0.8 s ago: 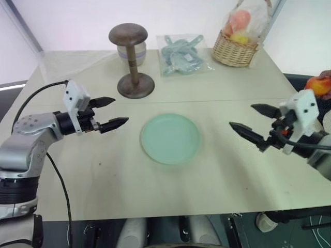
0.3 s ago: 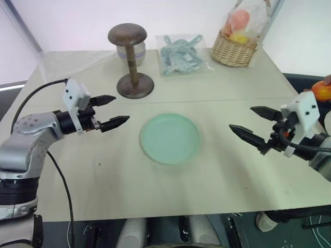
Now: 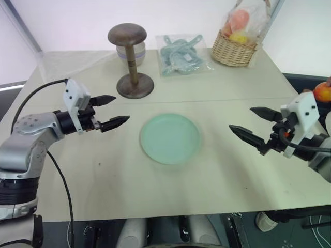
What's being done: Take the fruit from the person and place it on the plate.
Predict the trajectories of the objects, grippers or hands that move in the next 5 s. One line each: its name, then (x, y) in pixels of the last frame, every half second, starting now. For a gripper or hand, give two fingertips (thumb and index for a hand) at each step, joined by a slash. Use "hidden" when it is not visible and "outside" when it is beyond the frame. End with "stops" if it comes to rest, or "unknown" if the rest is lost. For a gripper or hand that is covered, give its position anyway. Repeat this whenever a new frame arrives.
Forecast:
red-yellow apple: (325, 92) (327, 91) (318, 36) (214, 62) (213, 61) (213, 60) (212, 58) (212, 58) (213, 61) (216, 61) (212, 69)
left gripper: (116, 98)/(130, 117) (116, 98)/(130, 117) (117, 97)/(131, 115) (121, 94)/(135, 113) (122, 95)/(137, 113) (124, 96)/(139, 114) stops
right gripper: (229, 125)/(250, 109) (229, 125)/(250, 109) (231, 121)/(254, 106) (247, 92)/(277, 85) (230, 84)/(260, 76) (214, 75)/(242, 68) (202, 67)/(229, 60) (197, 64)/(224, 56) (198, 66)/(224, 59) (202, 65)/(226, 58) (199, 74)/(222, 65)
person's hand: (330, 101)/(327, 85) outside (329, 44)/(299, 44) (230, 59)/(199, 67) (229, 58)/(198, 65) (227, 58)/(197, 63) (228, 54)/(197, 59) (226, 50)/(195, 55) (225, 51)/(190, 57) (228, 52)/(189, 56) (250, 55)/(218, 59)

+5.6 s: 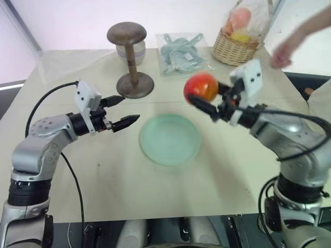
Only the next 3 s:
red-yellow apple: (201, 88) (181, 119) (179, 126) (178, 130) (165, 137) (154, 140) (151, 133)
left gripper: (126, 98)/(140, 115) (125, 95)/(139, 113) (124, 101)/(135, 121) (120, 116)/(127, 139) stops
right gripper: (187, 96)/(211, 81) (170, 124)/(190, 111) (170, 130)/(188, 120) (171, 132)/(190, 122) (172, 128)/(191, 120) (179, 122)/(197, 114) (213, 134)/(230, 115)
person's hand: (289, 64)/(274, 66) (320, 97)/(305, 96) (320, 99)/(302, 97) (318, 100)/(300, 96) stops

